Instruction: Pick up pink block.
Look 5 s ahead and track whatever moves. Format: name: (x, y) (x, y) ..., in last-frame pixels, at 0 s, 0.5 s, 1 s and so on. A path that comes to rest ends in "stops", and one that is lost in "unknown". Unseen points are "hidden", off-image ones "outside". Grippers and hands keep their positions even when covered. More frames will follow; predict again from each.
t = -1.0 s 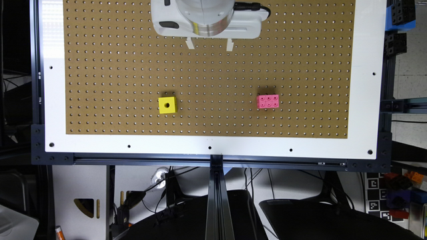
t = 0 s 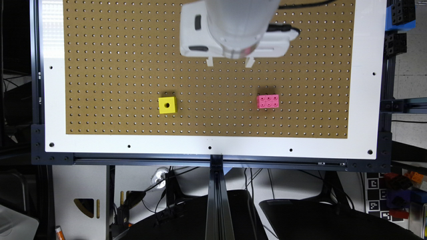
gripper: (229, 61) (254, 82) (279, 95) (278, 94) (272, 96) (270, 96) (270, 100) stops

